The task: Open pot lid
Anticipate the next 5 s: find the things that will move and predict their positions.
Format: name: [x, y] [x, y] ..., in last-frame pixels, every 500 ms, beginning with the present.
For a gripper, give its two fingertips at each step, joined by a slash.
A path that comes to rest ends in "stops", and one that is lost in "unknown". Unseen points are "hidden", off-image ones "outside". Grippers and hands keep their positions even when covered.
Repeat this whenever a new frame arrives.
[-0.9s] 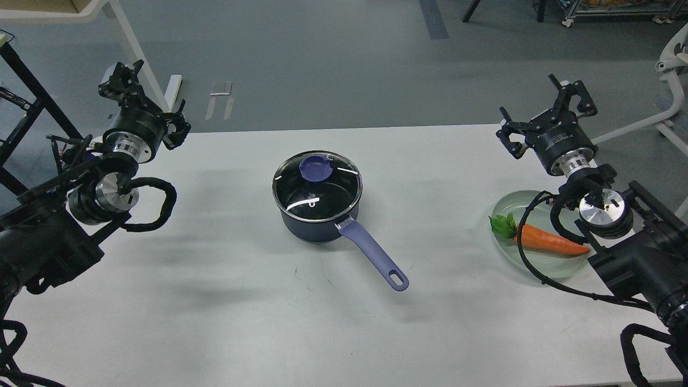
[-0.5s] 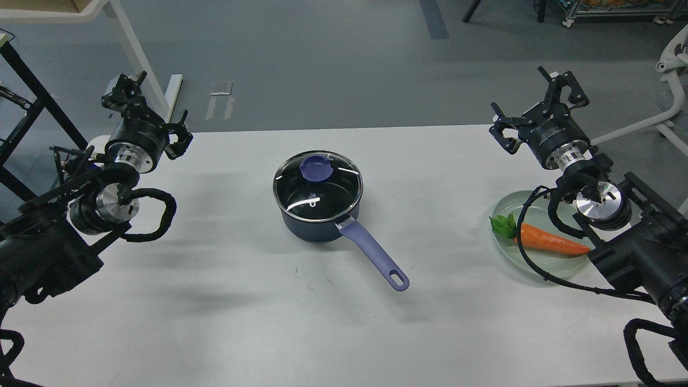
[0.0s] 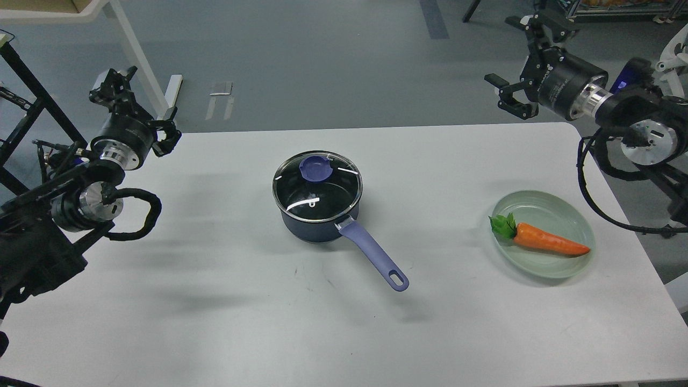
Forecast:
glass lid with blue knob: [317, 186] [317, 186] [318, 186] [318, 186] [319, 188] [322, 187] [326, 186] [325, 187] [324, 189] [309, 176] [249, 160]
robot's left gripper: [130, 70]/[168, 106] [137, 66]/[173, 104] [138, 64]/[174, 101] [126, 60]/[164, 99] [139, 60]/[172, 100] [225, 31]/[224, 70] [330, 133]/[301, 118] [343, 169]/[317, 143] [338, 183]/[314, 157] [334, 176]/[323, 164] [223, 140]/[210, 131]
robot's right gripper: [508, 20]/[488, 73] [404, 97]/[431, 125] [354, 230]/[385, 216] [349, 261]/[369, 247] [363, 256]/[375, 248] [376, 253]/[384, 248] stops

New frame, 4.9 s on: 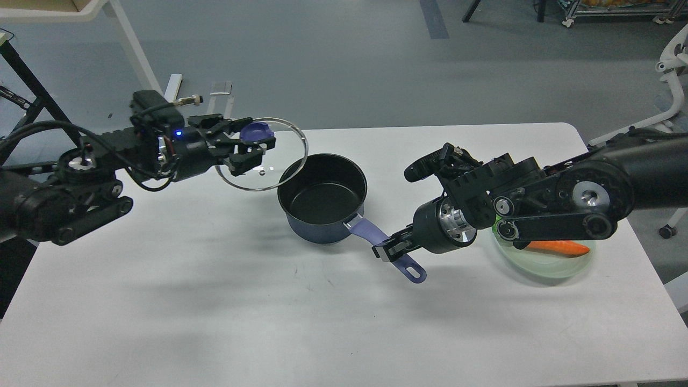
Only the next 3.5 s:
glass lid with blue knob: [261, 154] [198, 185] [135, 216] [129, 225] stops
robot's left gripper: [260, 135]/[247, 125] [117, 201]/[101, 195] [132, 211]/[108, 202] [138, 210]/[102, 196] [102, 106]/[64, 115] [120, 54]/[114, 91] [169, 33]/[189, 75] [140, 35]/[179, 72]
robot's right gripper: [378, 249]/[385, 245] [377, 244]/[385, 240] [379, 248]/[386, 243] [378, 248]/[389, 242] [370, 242]/[404, 224] [396, 116]/[427, 134] [516, 22]/[499, 73] [544, 36]/[498, 69]

